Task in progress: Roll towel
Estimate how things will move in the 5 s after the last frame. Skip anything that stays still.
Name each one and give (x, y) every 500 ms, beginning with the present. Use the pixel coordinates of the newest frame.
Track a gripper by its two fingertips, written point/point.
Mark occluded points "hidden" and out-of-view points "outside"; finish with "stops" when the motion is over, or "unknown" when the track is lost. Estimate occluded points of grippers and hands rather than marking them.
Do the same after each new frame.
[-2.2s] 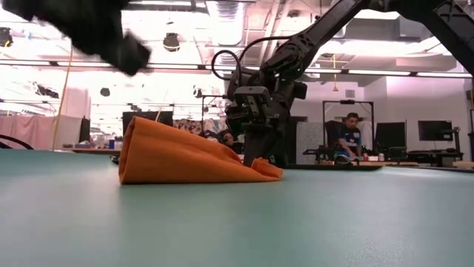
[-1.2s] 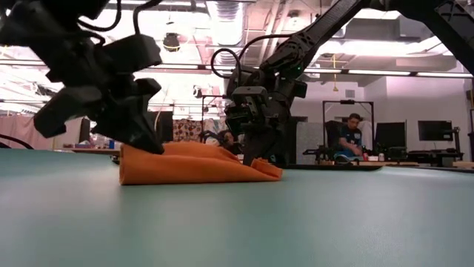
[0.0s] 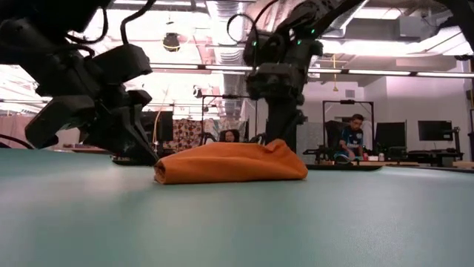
orange towel: (231, 163) (231, 163) (234, 166) (236, 170) (232, 167) (229, 166) (218, 165) (204, 165) (200, 167) (202, 170) (203, 172)
left gripper: (158, 165)/(161, 162) (182, 128)/(185, 125) (189, 140)/(192, 137) (175, 170)/(179, 166) (173, 168)/(178, 164) (189, 162)/(192, 158) (173, 179)/(177, 175) (158, 135)/(161, 131) (156, 118)/(159, 114) (157, 141)/(161, 138) (158, 164)/(162, 161)
right gripper: (273, 151)/(270, 148) (252, 135)/(249, 131) (249, 151)/(247, 148) (253, 158)/(250, 154) (257, 152)/(254, 148) (273, 157)/(270, 153) (274, 142)/(270, 139) (242, 109)/(239, 105) (223, 113)/(220, 108) (219, 137)/(216, 133) (215, 161)/(212, 157)

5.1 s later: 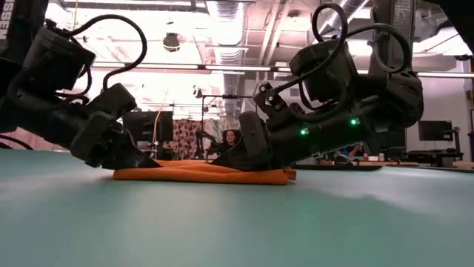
left gripper: (158, 168)/(162, 166) (147, 86)/(151, 83) (131, 23)/(133, 19) (122, 63)/(124, 60) (120, 73)/(122, 69) stops
right gripper: (214, 165)/(211, 162) outside outside (373, 33)/(373, 29) (376, 44)/(374, 39) (378, 56)/(377, 52) (380, 64)/(378, 60) stops

